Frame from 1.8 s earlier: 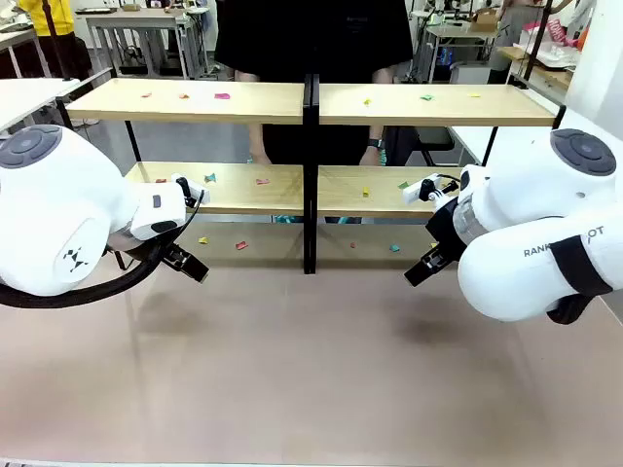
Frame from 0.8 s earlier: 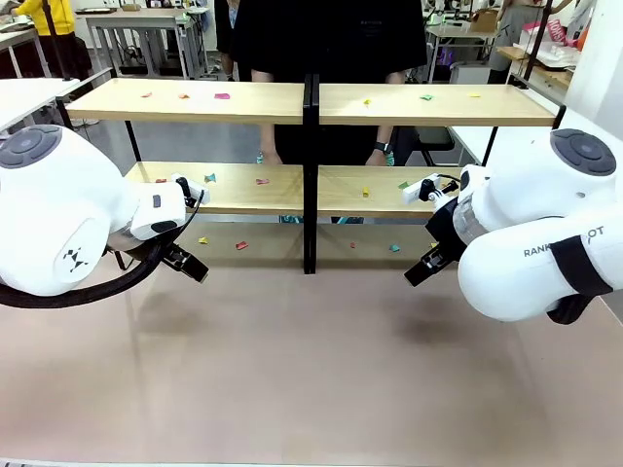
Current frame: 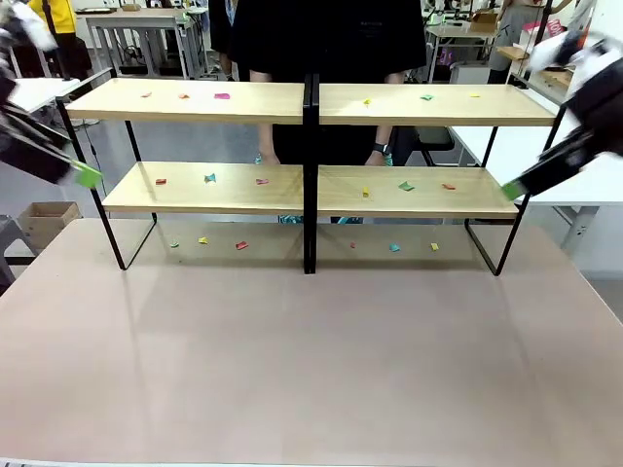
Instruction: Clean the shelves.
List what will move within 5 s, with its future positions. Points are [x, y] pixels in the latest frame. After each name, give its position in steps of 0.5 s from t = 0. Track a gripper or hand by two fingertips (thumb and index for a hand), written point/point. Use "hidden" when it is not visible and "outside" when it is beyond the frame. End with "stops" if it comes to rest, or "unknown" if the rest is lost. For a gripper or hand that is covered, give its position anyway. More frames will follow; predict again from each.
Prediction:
turquoise microfiber duster: [288, 201] [287, 201] [284, 193] [295, 104] [278, 20] hidden hidden [223, 6] [198, 13] stops
hand on the left: [281, 174]/[274, 185] [281, 174]/[274, 185] [279, 167]/[271, 179] [284, 99]/[277, 113] outside outside outside [238, 11]/[227, 19] [238, 27]/[229, 38] stops
robot's left gripper: [95, 185]/[68, 152] outside outside outside outside outside outside outside outside outside outside
robot's right gripper: [536, 167]/[500, 193] outside/[607, 120] outside outside outside outside outside outside stops

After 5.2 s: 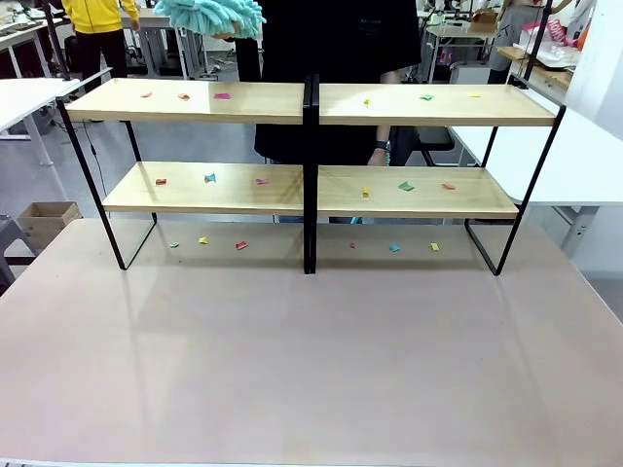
hand on the left: [238, 25]/[229, 36] [241, 26]/[232, 37] [239, 26]/[229, 37] [238, 27]/[229, 38] [241, 26]/[231, 36] [241, 23]/[232, 34] [263, 56]/[252, 65] [294, 145]/[286, 151] [285, 191]/[277, 197] [277, 217]/[269, 224] [286, 201]/[280, 211]
hand on the right: [367, 170]/[375, 180] [367, 170]/[375, 180] [368, 171]/[376, 181] [369, 171]/[377, 181] [371, 172]/[379, 182] [374, 173]/[382, 183] [378, 174]/[385, 184] [385, 183]/[393, 193] [389, 205]/[397, 213] [393, 217]/[401, 224] [392, 207]/[397, 216]
robot's left gripper: outside outside/[121, 20] outside/[157, 30] outside/[171, 42] outside/[179, 29] outside/[183, 8] outside outside outside outside outside

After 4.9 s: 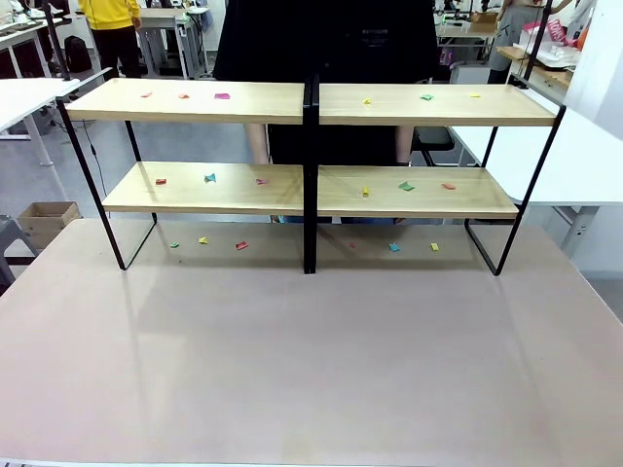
turquoise microfiber duster: hidden hidden hidden [4, 4] [17, 5] [39, 18] hidden hidden hidden [8, 18] [2, 19]
turquoise microfiber duster: hidden [333, 199] [333, 91] [341, 68] [336, 45] [359, 66] [414, 63] [463, 64] [471, 60] [479, 57] [459, 18]
yellow paper scrap: [367, 101] [367, 101] [367, 101] [367, 101] [369, 102] [375, 105] hidden hidden hidden hidden [520, 98]
green paper scrap: [426, 97] [426, 97] [426, 97] [426, 97] [426, 97] [426, 97] hidden hidden hidden [467, 235] [467, 235]
yellow paper scrap: [474, 95] [474, 95] [474, 95] [474, 95] [474, 95] [474, 95] [474, 95] hidden hidden [472, 176] [472, 176]
hand on the left: [281, 213]/[275, 223] [303, 154]/[300, 164] [317, 69]/[305, 79] [321, 48]/[313, 63] [325, 18]/[313, 37] [347, 29]/[334, 44] [386, 31]/[378, 49] [427, 34]/[421, 52] [433, 26]/[427, 43] [440, 18]/[433, 34] [413, 6]/[407, 21]
hand on the right: [393, 213]/[398, 223] [386, 181]/[393, 191] [403, 177]/[410, 187] [390, 174]/[397, 184] [398, 177]/[405, 187] [401, 178]/[408, 188] [404, 177]/[411, 187] [406, 176]/[413, 186] [409, 177]/[415, 186] [411, 177]/[418, 187] [415, 178]/[422, 188]

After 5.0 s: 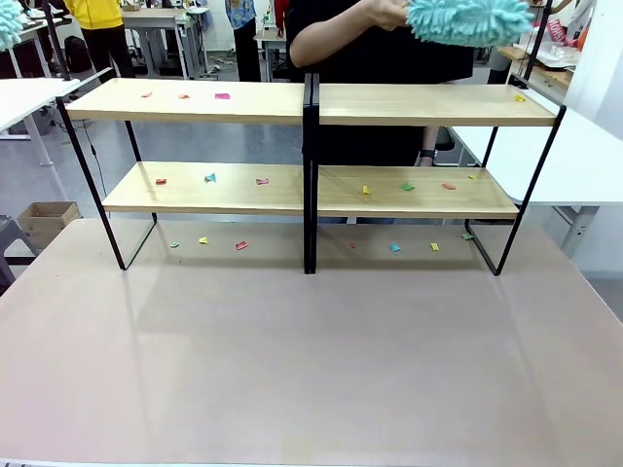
turquoise microfiber duster: [2, 19] [24, 16] [14, 24] [4, 32] [18, 30] [109, 46] [155, 86] [102, 95] [25, 54] [24, 49] [56, 51]
turquoise microfiber duster: [459, 18] [451, 61] [436, 84] [422, 106] hidden hidden hidden [329, 179] [331, 176] [340, 200] [410, 209]
salmon paper scrap: [147, 94] [147, 94] [147, 94] [147, 94] [147, 94] [147, 94] hidden hidden [104, 191] [115, 251] [118, 267]
magenta paper scrap: [222, 96] [222, 96] [222, 96] [222, 96] [222, 96] [222, 96] hidden hidden [108, 85] stops
yellow paper scrap: [520, 98] [520, 98] [497, 171] [475, 243] [470, 258] stops
yellow paper scrap: [434, 246] [434, 246] [434, 246] [434, 246] [434, 246] [434, 246] [434, 246] [434, 246] [434, 246] [434, 246] [451, 246]
hand on the left: [413, 6]/[407, 21] [419, 30]/[409, 47] [392, 54]/[382, 68] [366, 79]/[356, 90] [312, 168]/[304, 178] [293, 210]/[286, 219] [292, 209]/[287, 219] [309, 154]/[300, 167] [332, 136]/[322, 144] [354, 155]/[342, 162] [407, 161]/[397, 169]
hand on the right: [415, 178]/[422, 188] [421, 178]/[427, 188] [420, 179]/[427, 189] [420, 181]/[426, 190] [409, 186]/[415, 196] [403, 210]/[410, 219] [403, 211]/[409, 221] [398, 187]/[405, 197] [414, 175]/[420, 185] [421, 170]/[428, 180] [420, 169]/[427, 178]
robot's left gripper: outside outside outside outside outside [58, 56]/[51, 57] [132, 116]/[125, 114] [84, 121]/[76, 119] outside outside [2, 84]/outside

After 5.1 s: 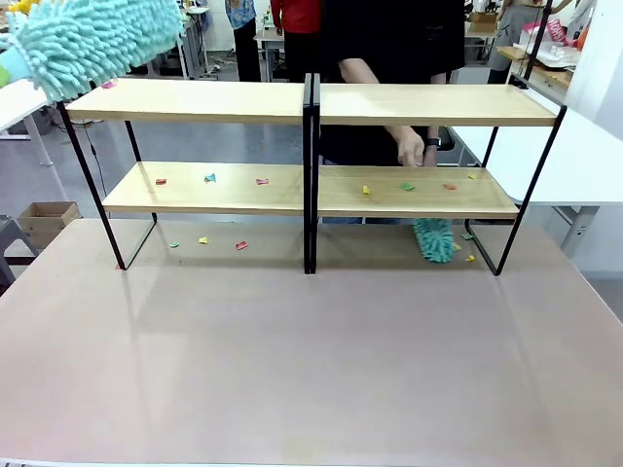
turquoise microfiber duster: [63, 51] [49, 76] hidden hidden [15, 10] [47, 49] [63, 91] [29, 47] [27, 49] [39, 44] [10, 23]
turquoise microfiber duster: [426, 209] [456, 210] [423, 200] [430, 214] [460, 196] [397, 191] [333, 199] hidden hidden hidden [297, 216]
magenta paper scrap: [108, 85] hidden [108, 85] [108, 85] [108, 85] hidden hidden hidden [100, 231] stops
yellow paper scrap: [470, 258] hidden [483, 259] stops
yellow paper scrap: [456, 246] hidden [486, 243] stops
hand on the left: [420, 161]/[410, 169] [439, 162]/[430, 169] [409, 158]/[400, 166] [419, 162]/[409, 170] [433, 154]/[427, 164] [371, 155]/[365, 164] [324, 165]/[313, 175] [298, 189]/[291, 199] [292, 216]/[284, 224] [291, 214]/[285, 223] [296, 186]/[289, 197]
hand on the right: [420, 168]/[426, 178] [420, 166]/[426, 176] [420, 169]/[426, 179] [421, 170]/[427, 180] [422, 170]/[428, 180] [418, 174]/[425, 184] [414, 179]/[421, 189] [404, 189]/[411, 198] [403, 217]/[411, 225] [400, 216]/[406, 224] [397, 186]/[404, 196]
robot's left gripper: outside outside outside outside outside outside [21, 114]/[14, 113] outside outside outside outside

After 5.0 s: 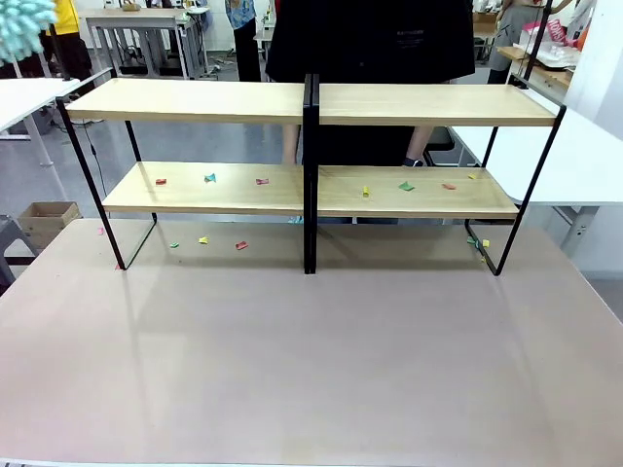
turquoise microfiber duster: [10, 23] [2, 15] [4, 23] [4, 23] [8, 23] [39, 222] [92, 311] [134, 285] [175, 259] [236, 238] [327, 225]
turquoise microfiber duster: [297, 216] [308, 175] [273, 101] [279, 126] [218, 142] [159, 142] [146, 128] hidden hidden hidden hidden
red paper scrap: [161, 181] [161, 181] [161, 181] [161, 181] [161, 181] hidden hidden hidden hidden hidden [116, 252]
pink paper scrap: [262, 181] [262, 181] [262, 181] [262, 181] [187, 182] hidden [155, 229] hidden hidden hidden [155, 229]
hand on the left: [296, 186]/[289, 197] [304, 147]/[298, 161] [267, 57]/[257, 69] [277, 75]/[267, 85] [250, 90]/[237, 96] [218, 89]/[201, 93] [232, 93]/[215, 100] [250, 129]/[237, 137] [268, 164]/[259, 174] [279, 185]/[273, 196] outside
hand on the right: [397, 186]/[404, 196] [407, 173]/[415, 183] [379, 170]/[386, 180] [381, 169]/[388, 179] [381, 169]/[388, 179] [381, 169]/[388, 179] [380, 170]/[387, 180] [379, 173]/[386, 182] [377, 175]/[385, 184] [380, 182]/[388, 192] [389, 197]/[396, 206]
robot's left gripper: outside outside outside outside outside outside outside outside outside [199, 249]/[196, 251] [324, 234]/[317, 238]

